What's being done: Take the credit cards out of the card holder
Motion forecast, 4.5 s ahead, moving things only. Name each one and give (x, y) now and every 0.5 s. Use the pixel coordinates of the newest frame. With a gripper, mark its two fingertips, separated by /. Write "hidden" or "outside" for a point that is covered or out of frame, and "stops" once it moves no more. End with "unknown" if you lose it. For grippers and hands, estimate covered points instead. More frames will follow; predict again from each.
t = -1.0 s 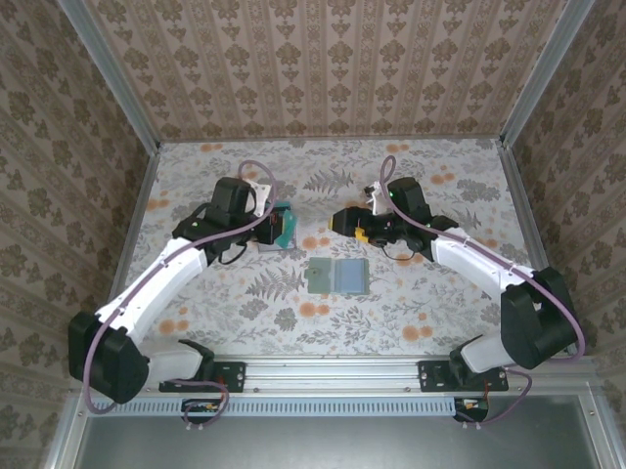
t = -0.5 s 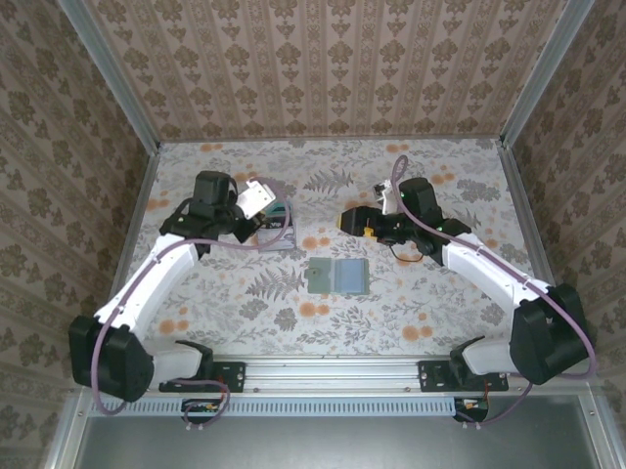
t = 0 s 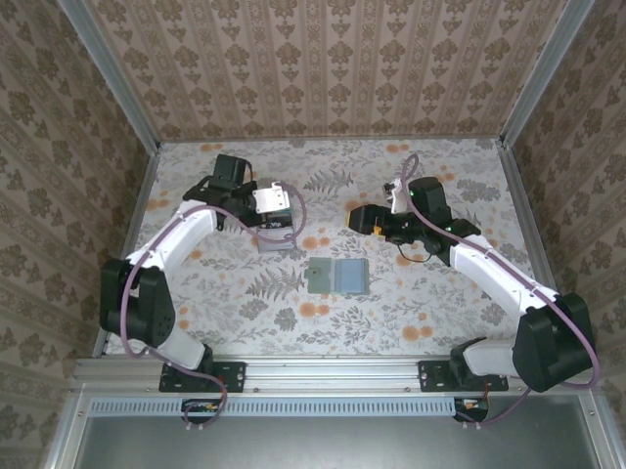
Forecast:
robot's left gripper: (270, 208)/(270, 208) (271, 211)/(271, 211) (271, 207)/(272, 215) (274, 205)/(274, 209) (273, 199)/(275, 210) (252, 167)/(272, 196) (201, 201)/(239, 210) (163, 254)/(201, 244) (168, 249)/(202, 241) (189, 221)/(222, 220)
robot's right gripper: (347, 221)/(369, 228) (351, 218)/(373, 226) (352, 218)/(374, 227) (352, 219)/(374, 228) (352, 219)/(374, 229) (356, 220)/(379, 229) (383, 210)/(415, 217) (409, 220)/(445, 221) (422, 209)/(457, 210) (418, 216)/(452, 216)

